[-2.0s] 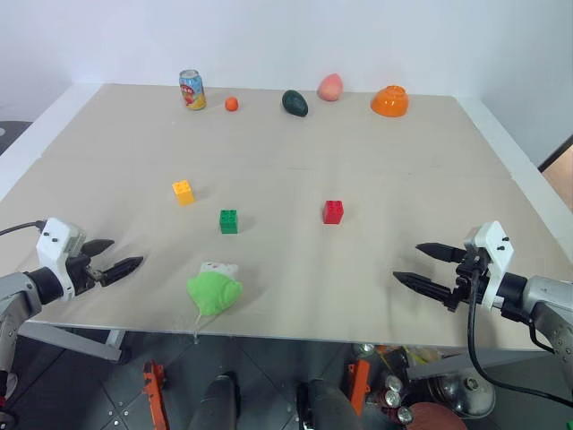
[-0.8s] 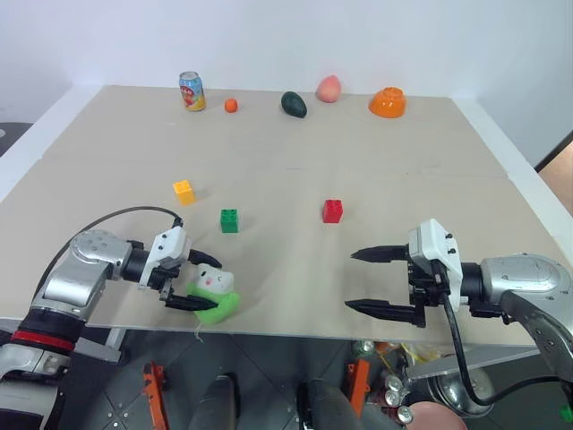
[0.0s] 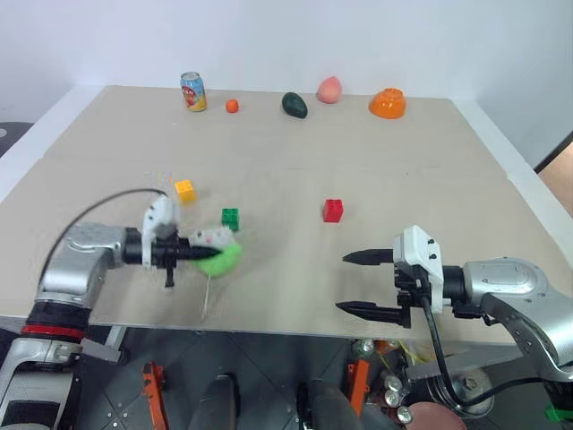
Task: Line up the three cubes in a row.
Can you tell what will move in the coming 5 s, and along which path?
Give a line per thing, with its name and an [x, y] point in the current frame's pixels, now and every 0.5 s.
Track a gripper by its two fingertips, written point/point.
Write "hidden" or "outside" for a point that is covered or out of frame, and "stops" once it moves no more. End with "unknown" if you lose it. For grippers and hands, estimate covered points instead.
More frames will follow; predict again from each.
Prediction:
green and white plush toy: [216, 252] [91, 157] [56, 199] [28, 210] [18, 213] [15, 215] [12, 216] [9, 219] stops
red toy brick: [333, 211] [328, 210] [330, 210] [333, 211] [329, 209] [327, 209] [324, 208] [320, 206] [324, 208] [329, 211] [329, 222]
green toy brick: [230, 219] [225, 220] [229, 219] [231, 218] [228, 218] [225, 218] [222, 218] [218, 218] stops
yellow toy brick: [185, 191] [180, 192] [184, 190] [186, 189] [183, 190] [179, 190] [176, 190] [172, 191] stops
left gripper: [217, 245]/[222, 252] [91, 152]/[101, 152] [45, 191]/[63, 188] [110, 149]/[145, 157] [238, 215]/[248, 253] [261, 236]/[263, 281] [260, 239]/[262, 282] [262, 239]/[267, 282] [258, 232]/[264, 274] [255, 224]/[260, 266] [246, 220]/[251, 262]
right gripper: [342, 259]/[335, 305] [328, 254]/[324, 296] [323, 256]/[320, 298] [327, 245]/[319, 287] [345, 236]/[319, 261] [350, 222]/[326, 237] [340, 211]/[321, 225] [328, 204]/[310, 219] [332, 207]/[314, 220] [337, 209]/[319, 221] [338, 220]/[321, 233]

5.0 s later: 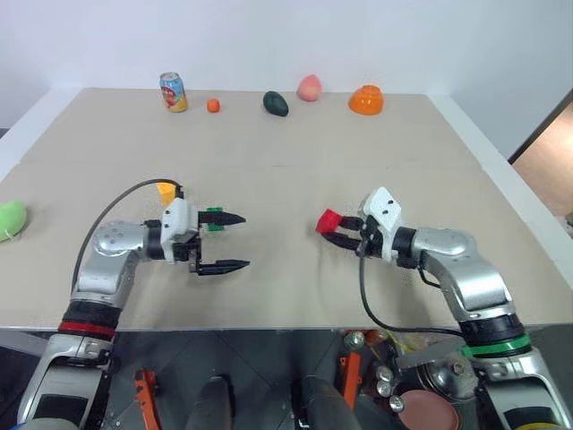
red toy brick: [329, 222] [307, 252] [309, 261] stops
left gripper: [246, 220]/[251, 262] [202, 244]/[208, 289] [185, 242]/[195, 288] [183, 239]/[195, 285] [185, 233]/[201, 274] [189, 224]/[213, 251] [197, 214]/[225, 230] [199, 213]/[227, 227] [200, 212]/[230, 225] [203, 212]/[229, 222] [207, 212]/[228, 219]
right gripper: [338, 220]/[321, 233] [315, 244]/[303, 265] [315, 252]/[305, 274] [309, 248]/[305, 277] [303, 234]/[304, 273] [306, 211]/[302, 253] [311, 191]/[302, 236] [311, 189]/[301, 234] stops

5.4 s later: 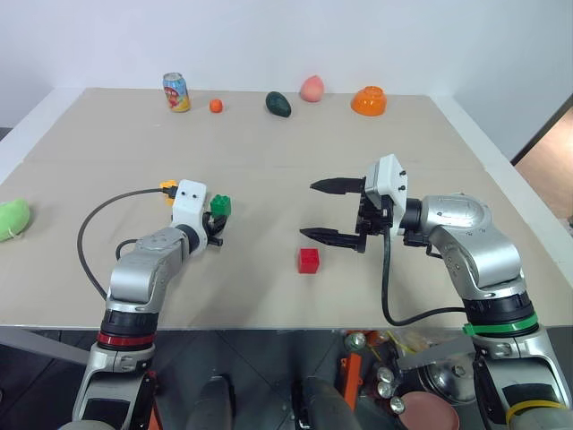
green toy brick: [220, 207] [217, 187] [219, 213] [234, 252] [249, 263] [263, 262] [269, 259] [267, 261] stops
left gripper: [209, 212]/[227, 216] [207, 192]/[224, 197] [209, 214]/[220, 227] [224, 247]/[230, 265] [240, 257]/[244, 275] [256, 256]/[257, 274] [262, 252]/[262, 269] [260, 254]/[261, 271] [255, 246]/[255, 274] [213, 213]/[225, 242] [148, 209]/[179, 221]
right gripper: [310, 186]/[299, 231] [311, 188]/[302, 233] [326, 208]/[319, 254] [345, 240]/[343, 288] [353, 243]/[348, 290] [352, 242]/[346, 288] [352, 241]/[345, 287] [350, 241]/[343, 286] [348, 238]/[341, 283] [325, 198]/[313, 240] [295, 176]/[281, 216]

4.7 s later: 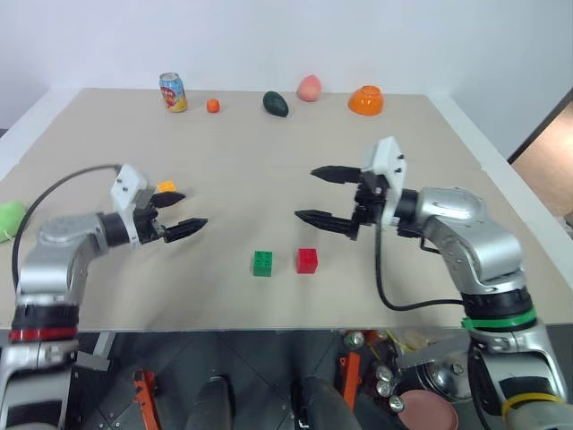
yellow toy brick: [168, 193] [172, 191] [173, 191] [173, 191] [169, 191] [169, 191] [175, 185] [202, 176] [202, 223] [209, 252] [213, 262]
left gripper: [186, 195]/[208, 220] [122, 218]/[160, 221] [135, 204]/[170, 210] [154, 193]/[185, 202] [159, 188]/[190, 198] [159, 190]/[184, 198] [166, 185]/[189, 193] [196, 173]/[216, 188] [196, 214]/[212, 238] [204, 243]/[219, 267] [207, 256]/[225, 276]
right gripper: [311, 173]/[295, 212] [285, 177]/[272, 219] [290, 177]/[276, 218] [298, 177]/[283, 218] [298, 177]/[283, 218] [299, 176]/[285, 218] [298, 176]/[284, 217] [302, 182]/[291, 226] [323, 221]/[320, 271] [328, 232]/[327, 285] [327, 235]/[324, 287]

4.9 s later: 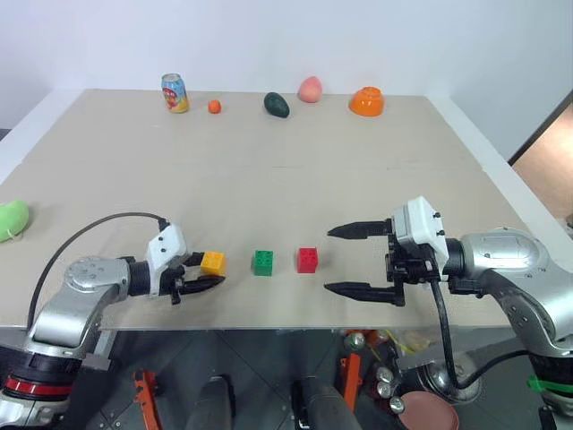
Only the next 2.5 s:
left gripper: [208, 257]/[226, 278] [202, 252]/[221, 270] [210, 247]/[228, 265] [214, 253]/[232, 271] [214, 252]/[234, 277] [216, 250]/[238, 282]

